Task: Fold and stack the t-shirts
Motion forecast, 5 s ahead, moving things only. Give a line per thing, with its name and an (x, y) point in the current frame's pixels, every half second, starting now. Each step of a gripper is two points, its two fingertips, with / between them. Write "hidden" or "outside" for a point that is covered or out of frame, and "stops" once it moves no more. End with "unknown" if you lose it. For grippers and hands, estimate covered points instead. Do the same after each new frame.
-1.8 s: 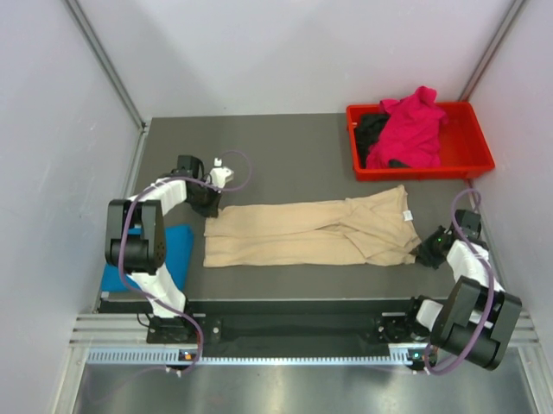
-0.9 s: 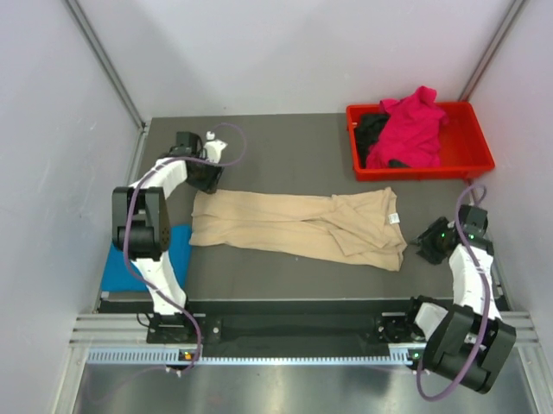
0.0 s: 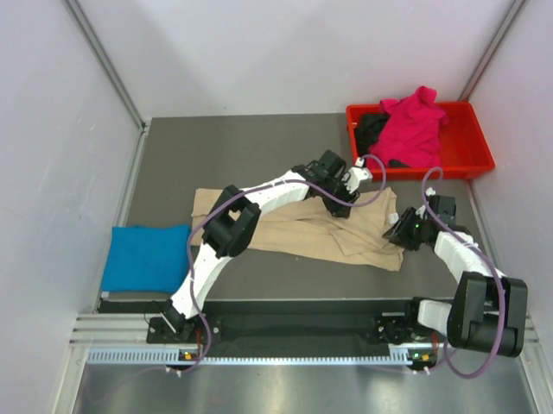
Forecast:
robot's left gripper: (344, 208)/(348, 216) (348, 210)/(352, 217) (349, 207)/(353, 214) (350, 213)/(350, 213) (351, 216)/(351, 216) (349, 215)/(352, 220) (354, 212)/(354, 212) (343, 224)/(343, 224) (335, 229)/(335, 229) (331, 227)/(331, 227) (332, 209)/(332, 209)
robot's right gripper: (384, 236)/(389, 240) (381, 234)/(384, 237) (381, 233)/(388, 239) (379, 238)/(381, 240) (385, 236)/(385, 236) (384, 237)/(384, 237) (382, 238)/(382, 238) (384, 237)/(384, 237) (379, 251)/(379, 251) (376, 250)/(376, 250) (380, 213)/(380, 213)

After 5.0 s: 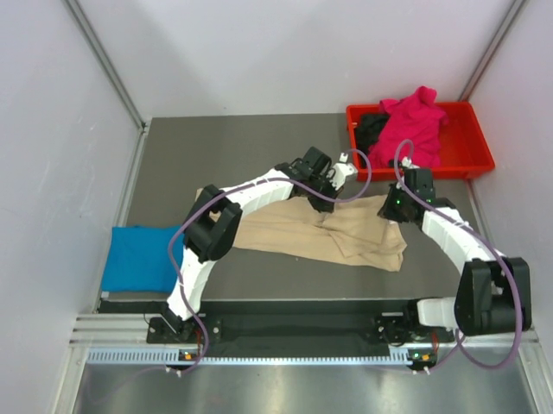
beige t-shirt: (302, 228) (302, 228) (302, 228) (302, 228) (302, 228) (302, 228) (300, 229) (299, 229) (299, 229) (296, 229) (291, 229)
robot's left gripper: (332, 210)/(332, 210) (333, 202)/(333, 202) (321, 189)/(335, 204) (321, 210)/(328, 218) (323, 220)/(327, 223) (326, 222)/(326, 222) (324, 224)/(325, 225) (302, 201)/(313, 214) (215, 185)/(232, 194) (223, 195)/(227, 197) (219, 229)/(219, 229)
robot's right gripper: (380, 214)/(380, 214) (381, 208)/(381, 208) (380, 205)/(394, 210) (370, 233)/(380, 238) (372, 234)/(380, 239) (379, 236)/(379, 236) (379, 243)/(380, 243) (383, 238)/(397, 245) (388, 251)/(403, 261) (389, 245)/(392, 247) (378, 234)/(379, 234)

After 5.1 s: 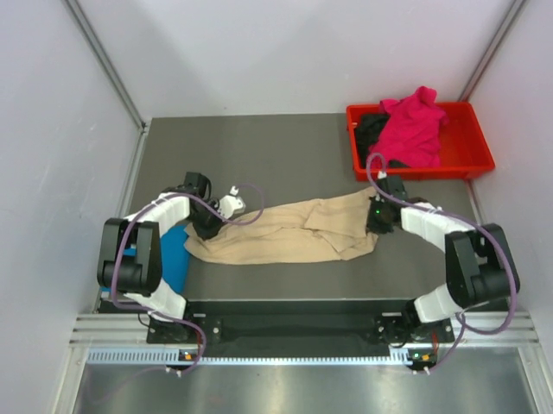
beige t-shirt: (286, 230) (271, 239) (268, 232) (275, 219) (281, 218) (279, 219) (279, 219) (279, 217) (279, 213) stops
robot's left gripper: (215, 239)/(215, 239) (211, 276)/(211, 276) (224, 271)/(224, 271) (246, 267)/(246, 267) (254, 271)/(255, 275) (232, 260)/(237, 268) (232, 259)/(239, 267) (235, 257)/(242, 264) (239, 255)/(246, 263) (231, 241)/(240, 250) (232, 239)/(241, 248)
robot's right gripper: (366, 229)/(367, 229) (339, 205)/(340, 205) (321, 169)/(322, 169) (311, 143)/(312, 144) (304, 126)/(319, 128) (327, 128)/(329, 128) (320, 145)/(328, 147) (308, 134)/(308, 134) (307, 123)/(320, 129) (305, 166)/(322, 168) (296, 278)/(307, 279)

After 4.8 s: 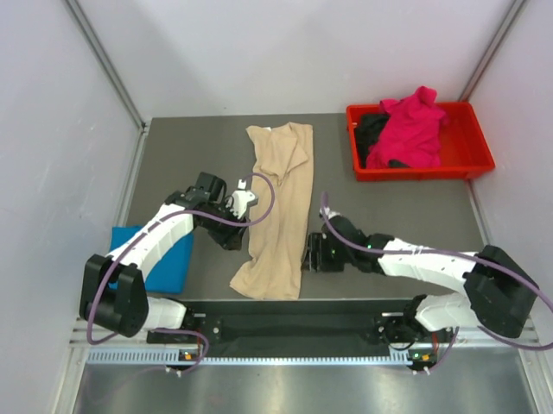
beige t-shirt: (279, 212) (280, 213) (282, 215) (282, 215) (282, 215) (282, 215) (282, 202) (283, 188) (283, 182) stops
robot's left gripper: (232, 239)/(241, 248) (234, 239)/(242, 249) (245, 244)/(250, 254) (256, 273)/(253, 289) (255, 282)/(246, 298) (255, 288)/(247, 301) (255, 278)/(255, 278) (255, 208)/(255, 208) (256, 191)/(256, 191) (244, 174)/(252, 180) (257, 210)/(264, 225)
robot's right gripper: (302, 267)/(316, 267) (299, 282)/(299, 282) (318, 281)/(318, 281) (317, 287)/(326, 289) (310, 290)/(319, 292) (312, 291)/(316, 292) (314, 282)/(314, 282) (309, 211)/(309, 211) (306, 192)/(307, 192) (320, 175)/(331, 176) (312, 214)/(324, 214)

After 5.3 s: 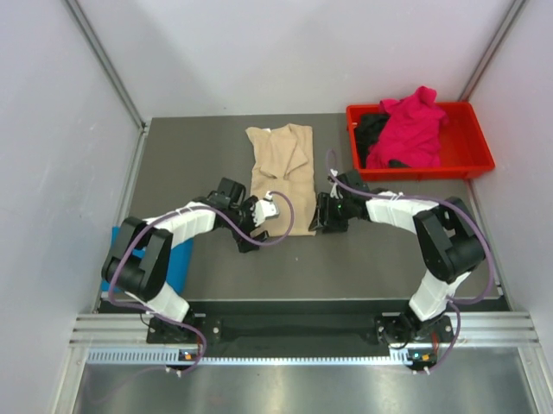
beige t-shirt: (283, 181) (282, 181) (282, 183) (279, 190) (279, 192) (279, 193) (277, 199) (274, 214) (271, 213) (271, 202) (274, 194)
robot's left gripper: (252, 225)/(259, 248) (258, 231)/(258, 232) (255, 234)/(255, 234) (252, 243)/(252, 243) (252, 244)/(252, 244) (252, 247)/(252, 247) (251, 249)/(251, 249) (238, 272)/(238, 272) (237, 221)/(237, 221) (246, 173)/(246, 173) (251, 165)/(251, 165)
robot's right gripper: (310, 229)/(322, 231) (310, 237)/(311, 238) (314, 239)/(314, 239) (311, 241)/(322, 235) (315, 258)/(315, 244) (311, 253)/(308, 240) (309, 247)/(309, 247) (308, 277)/(308, 277) (306, 228)/(306, 228) (307, 180)/(307, 180) (310, 175)/(310, 175)

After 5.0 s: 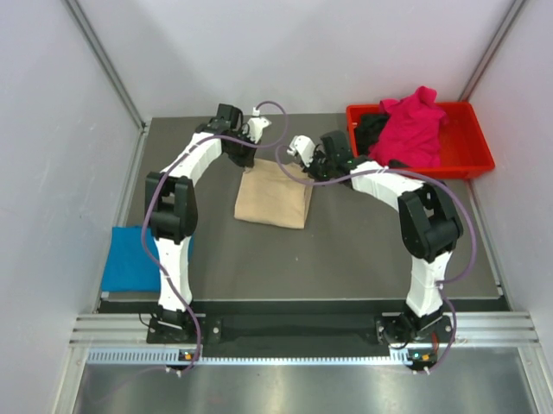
robot's left gripper: (251, 165)/(251, 165) (257, 154)/(257, 154) (243, 148)/(257, 156) (238, 159)/(257, 162) (251, 163)/(261, 162) (259, 173)/(260, 173) (253, 173)/(255, 173) (238, 172)/(256, 171) (243, 188)/(260, 185) (263, 192)/(263, 192) (247, 208)/(248, 208)
robot's right gripper: (310, 175)/(310, 175) (315, 162)/(315, 161) (316, 164)/(325, 156) (310, 168)/(330, 168) (308, 179)/(327, 182) (311, 179)/(330, 181) (305, 178)/(322, 181) (309, 180)/(310, 181) (307, 178)/(315, 181) (312, 181)/(321, 184) (321, 181)/(331, 183)

